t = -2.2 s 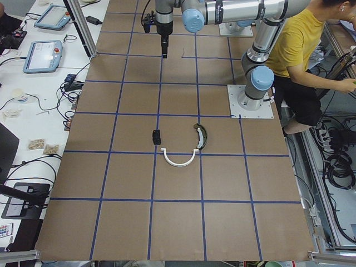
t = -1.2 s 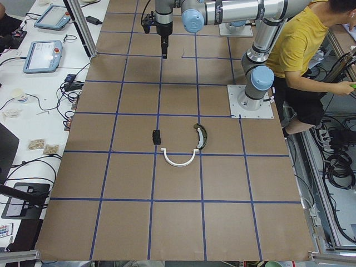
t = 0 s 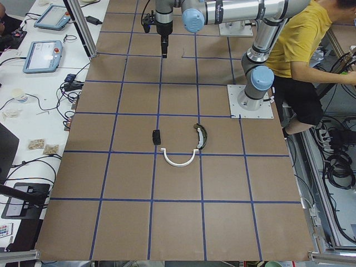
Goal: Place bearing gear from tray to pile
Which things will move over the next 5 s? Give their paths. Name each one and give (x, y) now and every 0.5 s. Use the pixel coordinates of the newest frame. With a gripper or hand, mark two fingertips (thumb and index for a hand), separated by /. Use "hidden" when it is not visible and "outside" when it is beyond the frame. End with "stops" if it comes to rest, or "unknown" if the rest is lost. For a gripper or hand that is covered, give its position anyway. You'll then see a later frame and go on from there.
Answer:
robot's right gripper: outside outside outside outside outside outside (167, 30)/(166, 28) (173, 58)/(173, 56) (166, 48)/(166, 40) (161, 7)/outside outside

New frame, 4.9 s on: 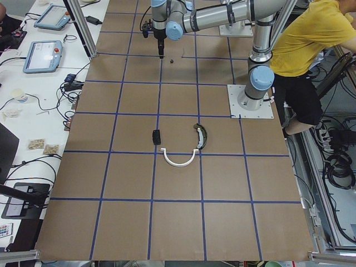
small black bearing gear: (171, 61) (171, 61) (171, 61) (171, 61) (171, 61) (171, 61) (170, 61) (161, 78) (157, 95) (163, 113) (170, 130)
hand on the left: outside outside outside outside outside outside (314, 90)/(310, 97) (299, 98)/(295, 104) (292, 98)/(289, 103) (302, 81)/(300, 86) (312, 64)/(312, 68)
hand on the right: outside outside outside outside outside outside (323, 43)/(324, 49) (304, 73)/(303, 81) (290, 95)/(289, 104) stops
robot's left gripper: (162, 59)/(162, 49) (165, 61)/(165, 52) (168, 64)/(169, 55) (170, 65)/(171, 57) (173, 65)/(173, 59) (174, 63)/(174, 60) (168, 62)/(168, 60) (156, 78)/(156, 75) (160, 108)/(160, 105) (172, 130)/(171, 126) (175, 139)/(174, 135)
robot's right gripper: outside outside outside outside outside outside outside (164, 24)/(165, 22) (170, 55)/(171, 53) (172, 62)/(173, 59) (160, 31)/(160, 24)

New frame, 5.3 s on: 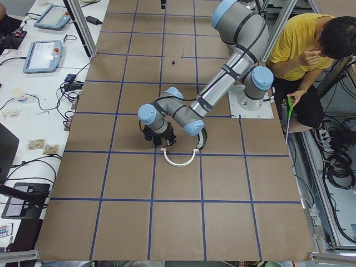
hand on the left: (319, 52)/(320, 56) (310, 69)/(310, 73) (301, 85)/(299, 90) (293, 101)/(288, 108) stops
hand on the right: (288, 96)/(291, 106) (290, 97)/(292, 107) (292, 98)/(292, 108) (294, 99)/(293, 110) stops
robot's left gripper: (176, 142)/(175, 138) (177, 145)/(177, 137) (171, 138)/(169, 124) (154, 100)/(153, 88) (158, 75)/(156, 64) (166, 64)/(162, 54) (173, 65)/(169, 56) (175, 67)/(171, 59) (175, 66)/(173, 61) stops
robot's right gripper: (164, 7)/outside outside outside outside stops

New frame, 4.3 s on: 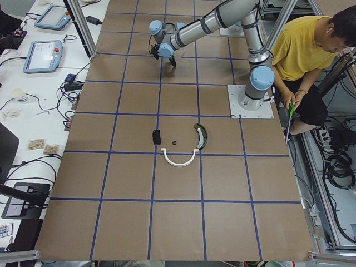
small black bearing gear: (173, 62) (173, 62) (169, 66) (162, 78) (165, 96) (168, 114) (170, 126) (172, 136) stops
robot's left gripper: (176, 66)/(173, 61) (176, 64)/(175, 62) (170, 66)/(169, 64) (159, 81)/(159, 79) (161, 101)/(161, 98) (170, 121)/(170, 117) (172, 135)/(172, 132) (173, 138)/(173, 135) (174, 139)/(173, 135) (177, 139)/(176, 134) (174, 141)/(174, 128)

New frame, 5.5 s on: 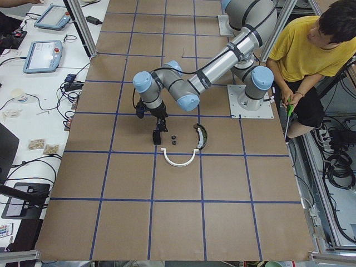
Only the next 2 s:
robot's left gripper: (167, 132)/(167, 118) (157, 103)/(158, 90) (157, 72)/(159, 60) (162, 58)/(165, 47) (165, 54)/(168, 42)

